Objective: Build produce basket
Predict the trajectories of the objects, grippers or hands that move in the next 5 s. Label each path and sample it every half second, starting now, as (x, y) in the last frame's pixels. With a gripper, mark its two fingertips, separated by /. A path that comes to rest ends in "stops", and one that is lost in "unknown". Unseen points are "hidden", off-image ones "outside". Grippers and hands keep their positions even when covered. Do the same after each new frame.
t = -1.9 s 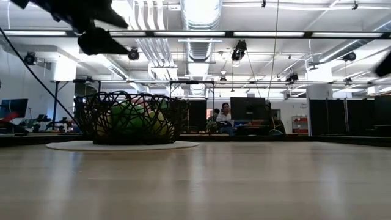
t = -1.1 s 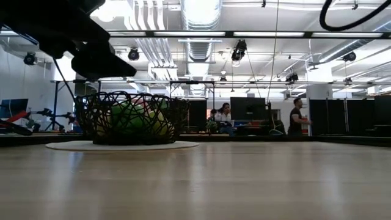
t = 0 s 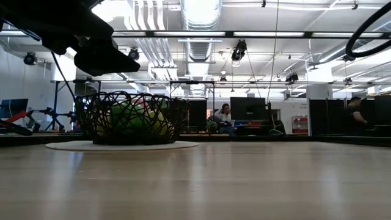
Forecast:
green pear: hidden hidden (280, 35) (220, 13) (203, 23) (183, 37) (167, 53) (156, 72) (160, 92) (165, 100) (170, 107)
robot's left gripper: (135, 63)/(111, 32) (140, 49)/(117, 16) outside outside (209, 4)/(188, 33) (203, 5)/(188, 22) (147, 38)/(135, 54) (148, 54)/(153, 61) (150, 83)/(158, 90) (158, 95)/(165, 104) (149, 74)/(156, 79)
robot's right gripper: outside outside outside/(237, 29) outside/(202, 25) outside/(198, 26) outside/(198, 32) outside (259, 0)/(265, 19) outside/(266, 12) stops

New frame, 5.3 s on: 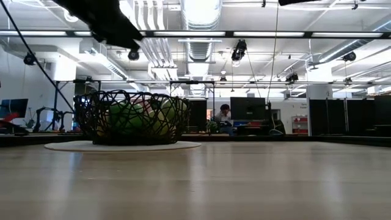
robot's left gripper: (137, 48)/(141, 42) (106, 36)/(102, 20) (110, 44)/(110, 33) (108, 56)/(112, 46) (126, 60)/(131, 51) (118, 53)/(119, 40) (102, 62)/(98, 47) (104, 71)/(97, 57) (100, 64)/(97, 61) (95, 66)/(94, 66) (95, 66)/(94, 65)
robot's right gripper: outside/(265, 16) (302, 50)/(304, 49) (244, 42)/(241, 47) (276, 22)/(276, 22) (300, 45)/(300, 45) (314, 37)/(314, 37) (313, 42)/(313, 42) (313, 47)/(313, 47) (311, 52)/(311, 52) (298, 64)/(298, 64) (297, 66)/(297, 66)

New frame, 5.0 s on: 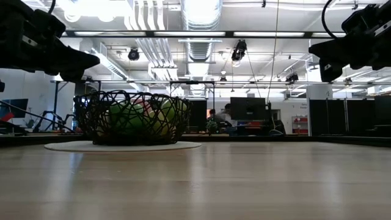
robot's left gripper: (95, 66)/(94, 65) (97, 68)/(97, 67) (98, 75)/(98, 75) (98, 79)/(98, 79) stops

